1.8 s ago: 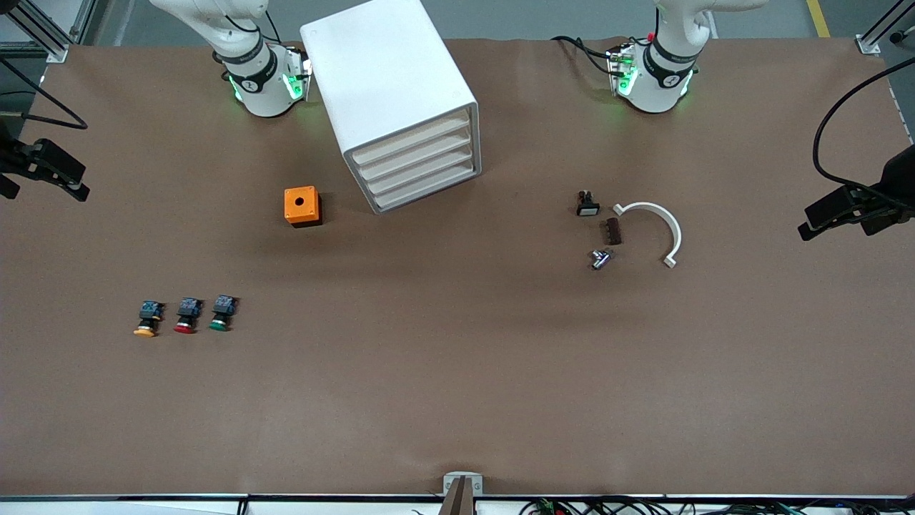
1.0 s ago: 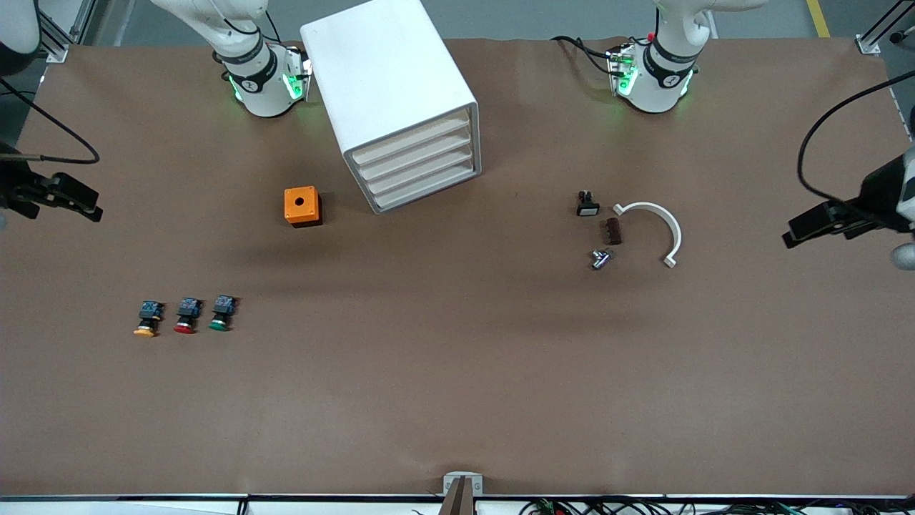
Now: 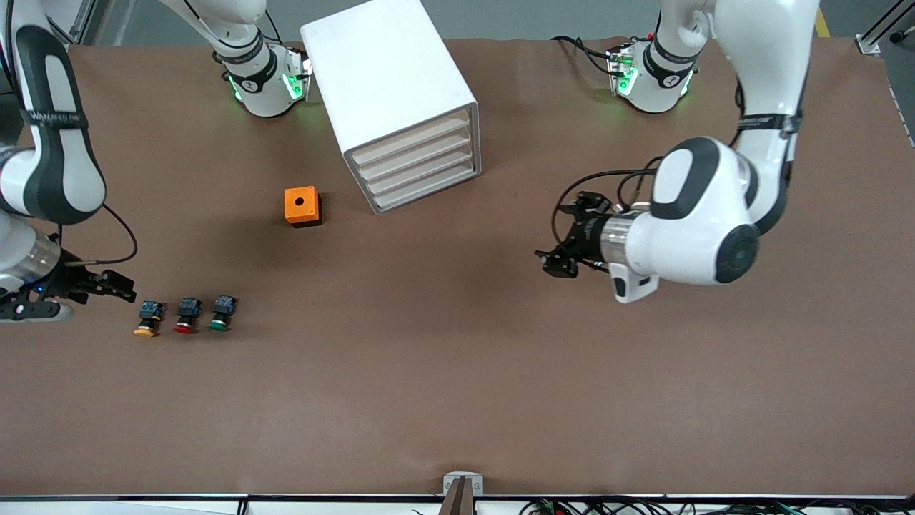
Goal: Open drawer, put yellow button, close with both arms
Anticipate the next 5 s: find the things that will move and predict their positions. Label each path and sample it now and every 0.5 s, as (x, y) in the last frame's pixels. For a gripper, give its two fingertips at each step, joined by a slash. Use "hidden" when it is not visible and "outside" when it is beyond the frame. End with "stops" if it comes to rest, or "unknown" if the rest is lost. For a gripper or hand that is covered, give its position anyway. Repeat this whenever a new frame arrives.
yellow push button: (149, 319) (149, 319) (149, 319) (149, 318) (149, 315) (147, 304) (166, 280) (201, 247) (262, 208) (326, 179) (384, 166)
white drawer: (389, 89) (389, 89) (389, 89) (389, 89) (389, 89) (389, 89) (391, 94) (404, 124) (411, 142) (414, 150) (416, 154)
robot's left gripper: (538, 252)/(559, 210) (475, 209)/(487, 168) (460, 188)/(466, 153) (443, 161)/(448, 132) (437, 131)/(439, 114) (437, 121)/(438, 116) (439, 123)/(439, 119) (456, 155)/(456, 151) (461, 172)/(461, 166) (463, 179)/(464, 173) (466, 187)/(467, 179)
robot's right gripper: (86, 299)/(131, 298) (112, 317)/(151, 315) (120, 316)/(157, 313) (139, 317)/(163, 315) (146, 314)/(162, 312) (141, 305)/(158, 303) (163, 274)/(181, 275) (195, 237)/(214, 243) (260, 196)/(277, 206) (333, 165)/(348, 179) (390, 156)/(401, 171)

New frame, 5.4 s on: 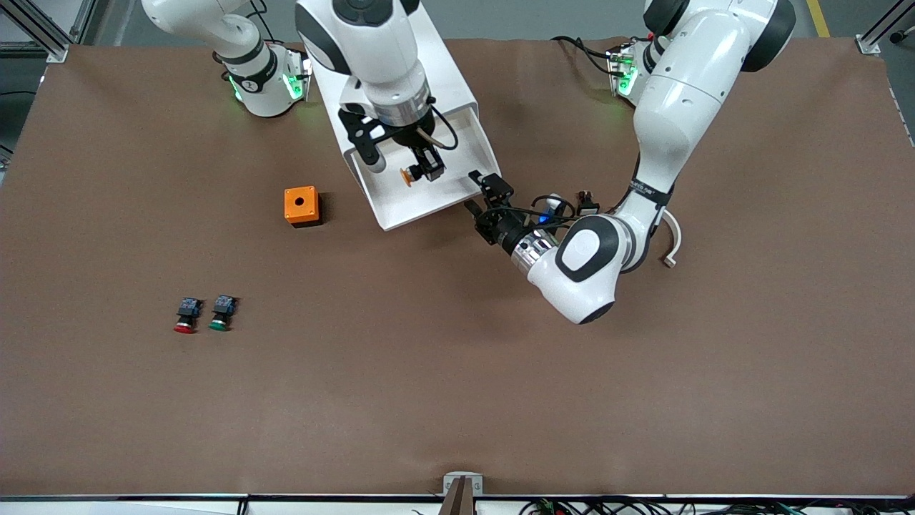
yellow push button: (420, 170) (434, 182) (436, 187) (436, 187) (436, 187) (436, 187) hidden hidden hidden hidden hidden
white drawer: (416, 154) (416, 154) (416, 154) (416, 154) (416, 154) (416, 154) (413, 149) (404, 128) (397, 109) (391, 94) (389, 89)
robot's left gripper: (466, 199)/(470, 173) (466, 219)/(480, 181) (487, 238)/(511, 199) (484, 254)/(515, 222) (460, 249)/(496, 223) (429, 237)/(468, 216) (415, 220)/(453, 203) (402, 201)/(440, 184) (391, 175)/(426, 157) (387, 168)/(421, 148) (388, 172)/(422, 151)
robot's right gripper: (423, 161)/(433, 176) (439, 175)/(446, 189) (425, 166)/(443, 200) (338, 185)/(373, 214) (234, 217)/(279, 234) (132, 229)/(185, 230) (81, 217)/(140, 215) (74, 212)/(134, 211) (74, 212)/(134, 211) (72, 212)/(132, 211) (66, 211)/(126, 211)

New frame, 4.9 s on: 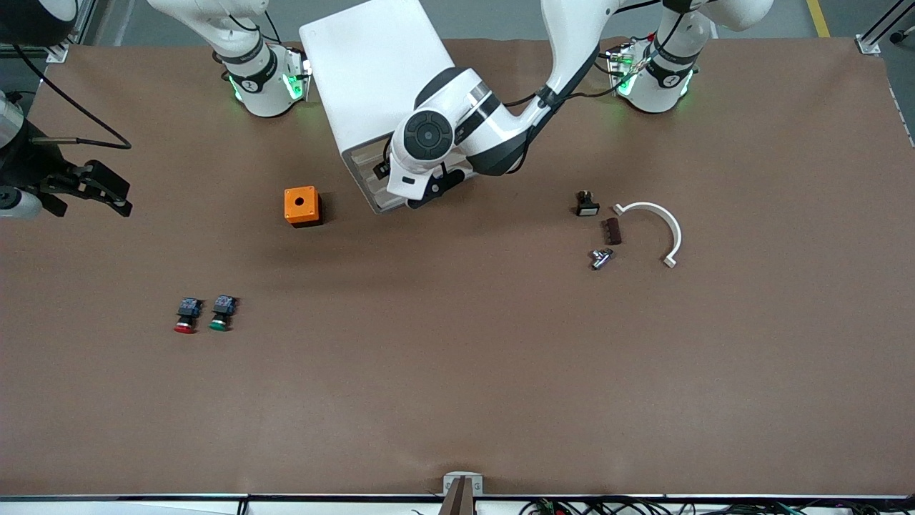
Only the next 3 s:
robot's left gripper: (387, 168)/(421, 147) (411, 213)/(443, 187) (541, 232)/(583, 206) (776, 223)/(822, 207) (818, 213)/(870, 204) (808, 213)/(863, 209) (795, 197)/(851, 193)

